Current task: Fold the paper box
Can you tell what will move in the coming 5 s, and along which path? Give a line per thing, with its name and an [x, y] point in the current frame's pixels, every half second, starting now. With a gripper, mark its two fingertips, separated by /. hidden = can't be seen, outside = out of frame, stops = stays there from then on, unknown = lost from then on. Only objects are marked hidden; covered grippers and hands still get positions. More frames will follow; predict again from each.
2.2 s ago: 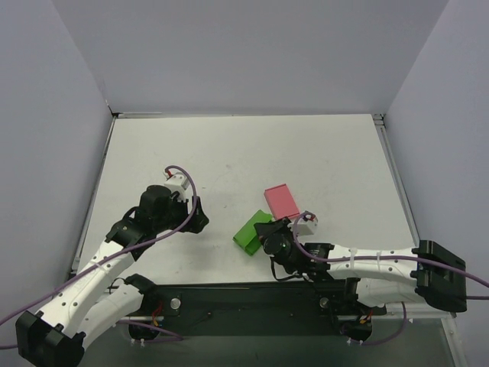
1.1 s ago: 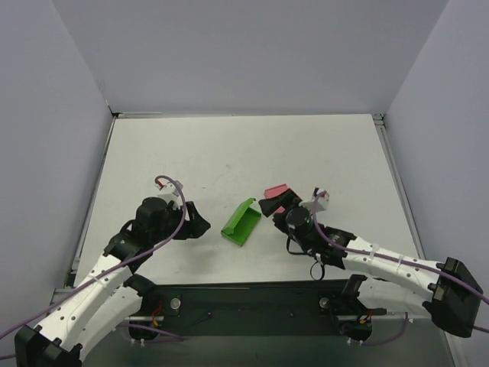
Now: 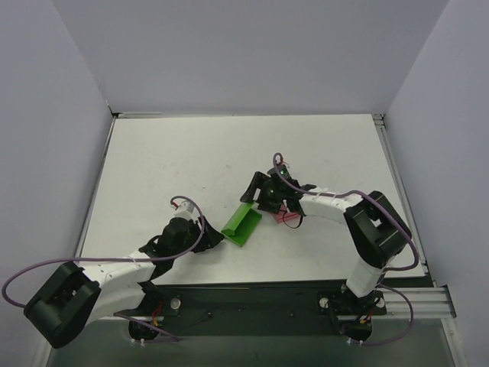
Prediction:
green paper box: [241, 223] [245, 250] [246, 260] [246, 260] [246, 260] [243, 260] [236, 259] [236, 251] [235, 238] [244, 213] [229, 200]
robot's left gripper: [211, 239]/[223, 236] [206, 227]/[218, 224] [198, 219]/[214, 217] [189, 205]/[208, 205] [175, 205]/[196, 207] stops
robot's right gripper: [242, 200]/[257, 206] [245, 224]/[259, 233] [256, 224]/[270, 235] [270, 234]/[282, 242] [245, 248]/[256, 256] [231, 246]/[236, 249] [230, 248]/[233, 251] [231, 243]/[232, 244] [232, 232]/[232, 232] [239, 206]/[239, 206] [225, 190]/[226, 192]

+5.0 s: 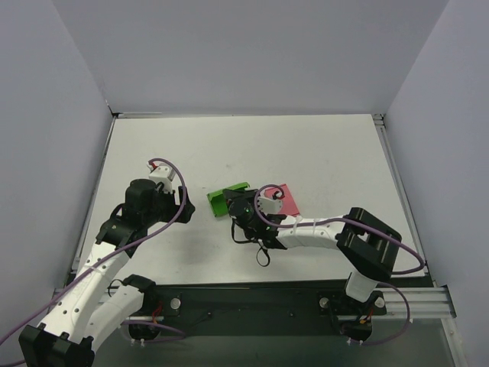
green paper box: [229, 200] [227, 200] [227, 200] [227, 200] [224, 202] [217, 206] [215, 207] [215, 207] [216, 210] [214, 214] [216, 221]
robot's left gripper: [173, 205]/[194, 207] [175, 205]/[196, 207] [189, 213]/[206, 207] [181, 207]/[198, 199] [176, 207]/[193, 199] [172, 203]/[189, 196] [178, 192]/[195, 186] [186, 197]/[202, 190] [192, 200]/[206, 194] [197, 203]/[210, 198] [190, 198]/[205, 194]
robot's right gripper: [225, 190]/[225, 192] [214, 190]/[222, 203] [241, 162]/[256, 171] [243, 177]/[251, 181] [243, 195]/[244, 196] [238, 218]/[241, 219] [238, 197]/[246, 205] [228, 189]/[236, 197] [225, 190]/[232, 198] [223, 195]/[229, 202] [228, 204]/[232, 208]

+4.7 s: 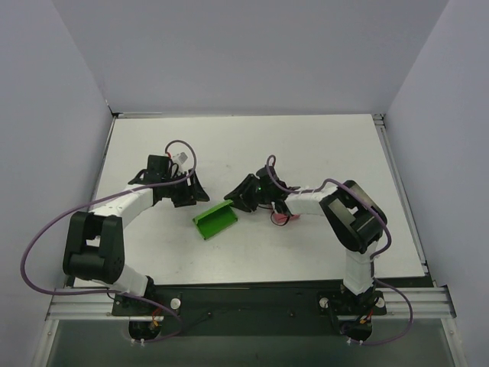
green paper box: [215, 219] [217, 222] [218, 224] [215, 224] [213, 224] [212, 224] [212, 224] [211, 224] [213, 219] [222, 211] [227, 208]
robot's left gripper: [196, 203]/[209, 199] [183, 191]/[200, 188] [170, 190]/[189, 189] [169, 194]/[189, 194] [169, 194]/[189, 194] [169, 195]/[189, 195] [170, 195]/[189, 195] [170, 196]/[190, 196] [170, 196]/[190, 196] [188, 208]/[205, 204] [197, 201]/[211, 194]
robot's right gripper: [225, 199]/[229, 203] [229, 204]/[235, 212] [241, 214]/[249, 215] [230, 205]/[238, 200] [228, 211]/[237, 204] [229, 217]/[239, 208] [225, 210]/[232, 204] [222, 208]/[225, 205] [227, 201]/[227, 201] [242, 201]/[242, 201] [248, 203]/[248, 203]

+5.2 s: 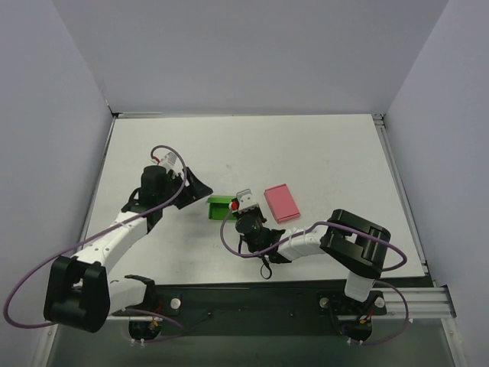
robot's left gripper: [198, 197]/[212, 190] [207, 196]/[221, 188] [214, 200]/[228, 193] [213, 203]/[226, 198] [211, 204]/[225, 200] [211, 204]/[224, 201] stops
robot's right gripper: [248, 203]/[248, 203] [247, 204]/[247, 204] [250, 204]/[250, 204] [251, 206]/[251, 206] [251, 215]/[267, 210] [246, 203]/[261, 203] [240, 203]/[250, 208] [239, 203]/[243, 206] [238, 202]/[242, 205] [238, 202]/[249, 206] [239, 203]/[249, 206]

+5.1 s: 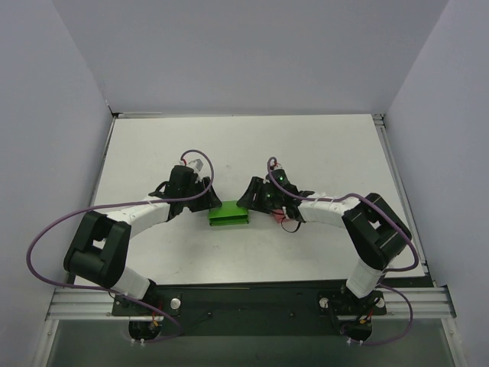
green paper box: [228, 213] [227, 213] [224, 209] [223, 208] [222, 207] [220, 211] [224, 220] [224, 223] [223, 222] [225, 220] [229, 215]
robot's left gripper: [210, 206]/[222, 203] [209, 206]/[221, 203] [207, 205]/[219, 202] [205, 203]/[217, 200] [205, 202]/[217, 199] [207, 204]/[221, 201] [209, 206]/[225, 204] [209, 208]/[224, 206] [191, 196]/[210, 195] [182, 215]/[201, 213] [184, 213]/[202, 212]
robot's right gripper: [239, 203]/[246, 205] [238, 202]/[241, 203] [236, 200]/[239, 201] [233, 197]/[235, 198] [234, 199]/[236, 199] [234, 207]/[237, 208] [238, 212]/[248, 215] [237, 215]/[247, 219] [236, 224]/[251, 221] [221, 231]/[236, 217] [231, 218]/[233, 216]

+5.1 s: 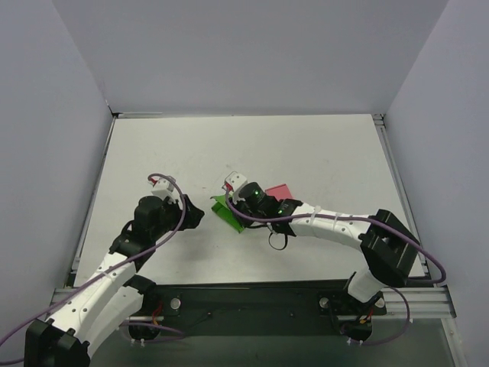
green paper box: [231, 213] [230, 214] [228, 218] [227, 221] [228, 224] [232, 229] [228, 228] [228, 228] [229, 227] [231, 227] [233, 227]
robot's left gripper: [186, 213]/[204, 212] [194, 209]/[211, 211] [203, 207]/[220, 213] [206, 208]/[222, 215] [209, 213]/[214, 216] [215, 218]/[215, 218] [208, 221]/[208, 221] [207, 223]/[207, 223] [207, 222]/[207, 222] [209, 227]/[209, 227] [211, 225]/[211, 225]
robot's right gripper: [234, 214]/[236, 212] [239, 206]/[239, 205] [242, 207]/[242, 206] [241, 208]/[241, 208] [241, 209]/[241, 209] [239, 216]/[252, 207] [244, 230]/[257, 225] [240, 226]/[250, 223] [244, 223]/[244, 223] stops

